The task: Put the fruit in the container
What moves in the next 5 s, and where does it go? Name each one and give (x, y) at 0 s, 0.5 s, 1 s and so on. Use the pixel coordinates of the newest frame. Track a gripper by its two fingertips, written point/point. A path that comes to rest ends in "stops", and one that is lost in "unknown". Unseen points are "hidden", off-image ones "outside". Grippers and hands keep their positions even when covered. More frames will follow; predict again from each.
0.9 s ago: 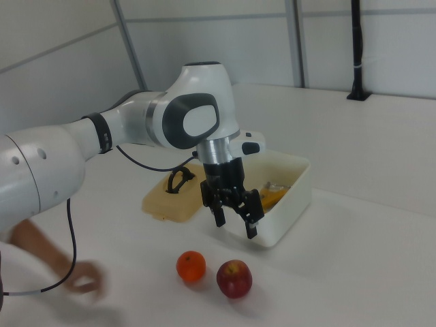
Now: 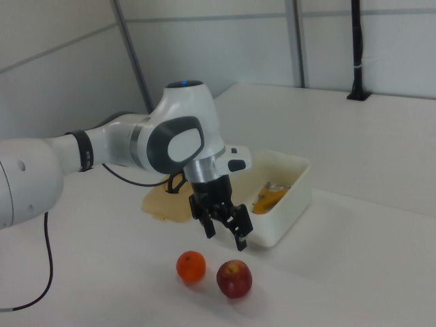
red apple: (234, 279) (234, 279) (235, 265) (238, 232) (240, 200) (245, 187) (254, 201) (264, 215) (262, 214) stops
gripper: (243, 248)/(214, 237) (237, 268)/(208, 258) (245, 285)/(216, 277) (249, 281)/(222, 274) (242, 222)/(216, 214) (265, 188)/(241, 178) (268, 199)/(246, 187) (248, 216)/(223, 205) (201, 253)/(175, 246) (195, 274)/(169, 270) (202, 269)/(176, 266)

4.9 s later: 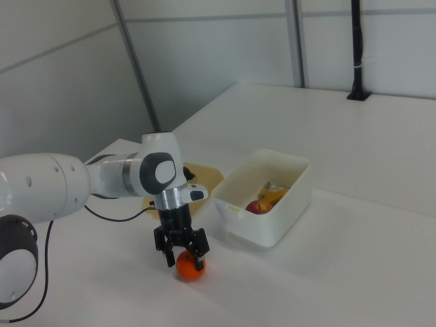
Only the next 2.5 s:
orange: (191, 266) (205, 238) (220, 210) (234, 183) (239, 200) (240, 210)
gripper: (200, 270)/(173, 267) (202, 268)/(180, 266) (216, 222)/(195, 219) (245, 191)/(224, 185) (257, 194)/(232, 186) (252, 209)/(226, 200)

